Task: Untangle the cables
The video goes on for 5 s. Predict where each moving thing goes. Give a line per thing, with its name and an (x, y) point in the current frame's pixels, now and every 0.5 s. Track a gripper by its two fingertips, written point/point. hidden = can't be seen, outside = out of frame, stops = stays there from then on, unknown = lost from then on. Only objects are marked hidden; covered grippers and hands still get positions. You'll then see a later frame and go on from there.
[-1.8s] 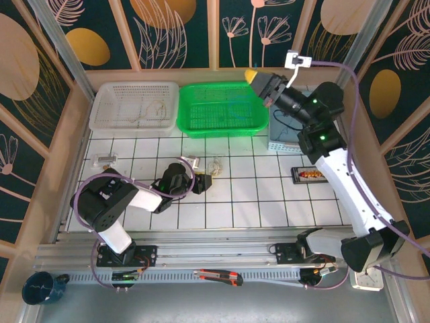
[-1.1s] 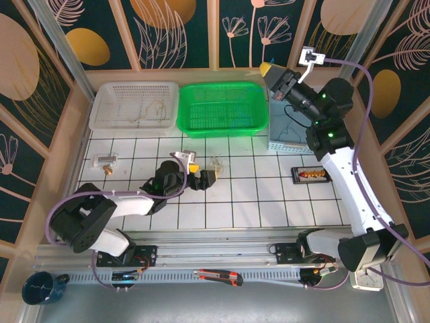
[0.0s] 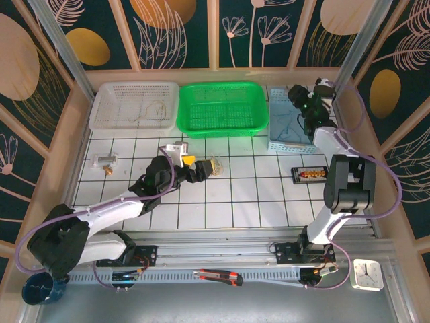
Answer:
yellow cable: (216, 168) (216, 168) (216, 168) (215, 168) (214, 168) (212, 166) (210, 165) (208, 166) (207, 169) (205, 172) (204, 174)
white cable: (216, 166) (216, 166) (216, 166) (214, 166) (213, 167) (212, 166) (210, 164) (210, 165) (209, 167) (207, 170) (206, 173)
yellow cable: (216, 170) (216, 170) (216, 170) (215, 170) (214, 170) (212, 169) (211, 167) (209, 168) (208, 171) (206, 174) (205, 176)
robot's left gripper: (195, 158)/(212, 161) (193, 157)/(210, 159) (186, 156)/(205, 156) (173, 153)/(190, 148) (177, 157)/(193, 151) (178, 157)/(193, 152) (178, 158)/(194, 153) (187, 163)/(202, 159) (198, 166)/(208, 164) (198, 168)/(199, 168) (196, 169)/(196, 169)
robot's right gripper: (294, 89)/(301, 94) (286, 98)/(296, 105) (238, 121)/(248, 123) (218, 157)/(225, 156) (219, 170)/(225, 168) (215, 165)/(220, 163) (215, 161)/(215, 161) (213, 160)/(213, 160) (211, 160)/(211, 160) (222, 162)/(222, 162) (223, 165)/(225, 165)

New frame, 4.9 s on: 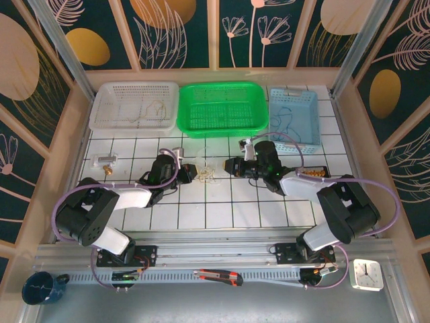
yellow cable: (204, 174) (204, 174) (204, 175) (203, 175) (202, 174) (201, 174) (207, 173) (213, 173) stops
white cable: (206, 173) (206, 173) (206, 174) (206, 174) (206, 172) (207, 170) (211, 170) (215, 171) stops
yellow cable: (205, 176) (205, 176) (204, 177) (203, 177) (202, 177) (201, 177) (207, 177) (213, 178) stops
robot's left gripper: (196, 168)/(196, 168) (196, 170)/(196, 170) (196, 170)/(196, 170) (195, 170)/(195, 170) (192, 169)/(192, 169) (188, 172)/(188, 172) (182, 175)/(193, 171) (179, 167)/(194, 164) (193, 159)/(203, 158) (200, 162)/(210, 160) (202, 159)/(209, 157)
robot's right gripper: (223, 165)/(225, 165) (218, 168)/(223, 168) (209, 180)/(215, 178) (210, 180)/(214, 179) (218, 171)/(218, 171) (228, 160)/(228, 160) (225, 158)/(225, 158) (225, 162)/(225, 162) (222, 161)/(222, 161) stops

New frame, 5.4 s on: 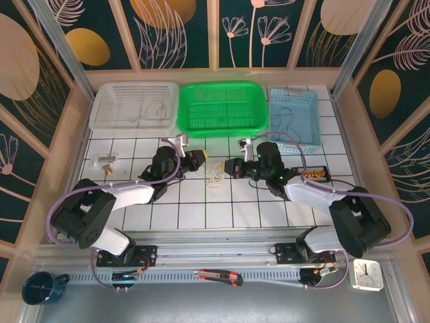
yellow cable: (214, 172) (214, 173) (214, 174) (214, 171) (215, 168) (215, 164) (215, 162) (215, 161) (215, 161) (214, 156) (211, 139)
robot's left gripper: (206, 152)/(206, 152) (200, 155)/(209, 153) (204, 163)/(212, 162) (210, 159)/(210, 158) (211, 142)/(211, 142) (212, 140)/(212, 140) (212, 138)/(212, 138) (211, 136)/(211, 136) (211, 136)/(211, 136) (212, 126)/(212, 126) (208, 117)/(208, 117)
robot's right gripper: (221, 165)/(221, 165) (222, 167)/(222, 167) (222, 166)/(222, 166) (222, 165)/(222, 165) (223, 172)/(225, 173) (227, 170)/(235, 170) (219, 162)/(228, 161) (217, 154)/(225, 156) (222, 150)/(228, 153) (223, 159)/(228, 162) (225, 164)/(229, 167)

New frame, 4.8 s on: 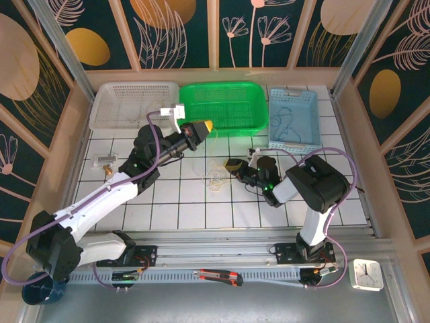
yellow cable: (214, 151) (207, 122) (150, 108) (145, 111) stops
robot's left gripper: (210, 122)/(210, 122) (189, 97)/(189, 97) (146, 76)/(146, 76) (127, 78)/(137, 73) (122, 72)/(141, 62) (150, 97)/(168, 90) (179, 152)/(194, 146) (179, 148)/(193, 142) (179, 146)/(193, 140) stops
robot's right gripper: (225, 163)/(229, 166) (225, 158)/(230, 162) (229, 152)/(236, 155) (236, 158)/(245, 159) (235, 163)/(245, 165) (232, 170)/(242, 172) (231, 183)/(241, 182) (228, 185)/(237, 182) (226, 182)/(232, 180) (227, 175)/(227, 175) (224, 169)/(228, 167)

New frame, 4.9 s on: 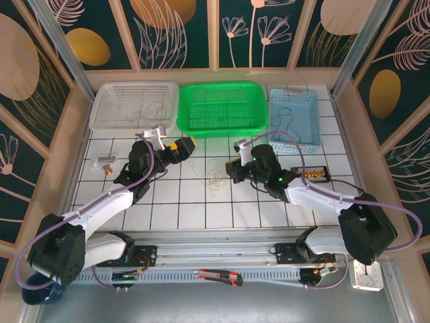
white cable: (214, 178) (214, 178) (214, 178) (215, 176) (217, 175) (219, 171) (220, 166) (220, 159) (220, 150) (226, 149) (222, 152)
yellow cable: (215, 184) (215, 184) (215, 183) (216, 180) (217, 181) (218, 180) (219, 177) (218, 174) (218, 172) (227, 170) (221, 173)
robot's left gripper: (179, 144)/(193, 139) (179, 144)/(194, 140) (180, 144)/(194, 140) (180, 144)/(194, 140) (183, 146)/(198, 145) (197, 163)/(213, 166) (199, 165)/(216, 169) (206, 163)/(220, 167) (203, 170)/(213, 173) (195, 168)/(212, 172) (194, 163)/(212, 170)
robot's right gripper: (225, 165)/(226, 165) (228, 185)/(234, 182) (224, 183)/(230, 180) (226, 177)/(226, 177) (225, 163)/(225, 163) (227, 156)/(227, 156) (225, 142)/(225, 142) (223, 132)/(223, 132) (227, 93)/(227, 93) (224, 98)/(224, 98) (223, 107)/(223, 107)

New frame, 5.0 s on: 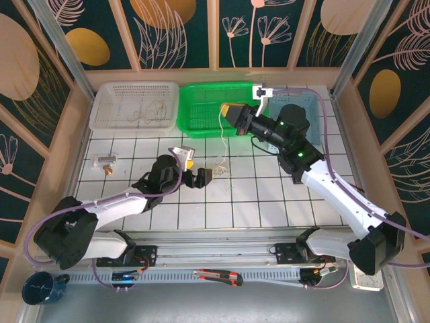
white cable: (222, 152) (218, 153) (226, 133) (234, 112) (244, 104) (255, 96) (265, 87) (241, 96) (221, 101) (230, 100) (239, 98)
yellow cable: (221, 173) (220, 174) (215, 176) (210, 178) (221, 174) (232, 170) (243, 166) (238, 169) (232, 174) (229, 177) (227, 178)
robot's left gripper: (193, 163)/(211, 170) (211, 154)/(225, 162) (212, 165)/(217, 168) (208, 172)/(212, 174) (205, 177)/(212, 180) (207, 181)/(209, 181) (204, 172)/(216, 178) (214, 162)/(226, 170) (225, 161)/(237, 170) (234, 169)/(239, 172) (222, 182)/(225, 184)
robot's right gripper: (223, 107)/(223, 107) (212, 112)/(212, 112) (231, 66)/(231, 66) (271, 26)/(271, 26) outside outside outside outside (204, 12)/(204, 12) (201, 12)/(201, 12) outside

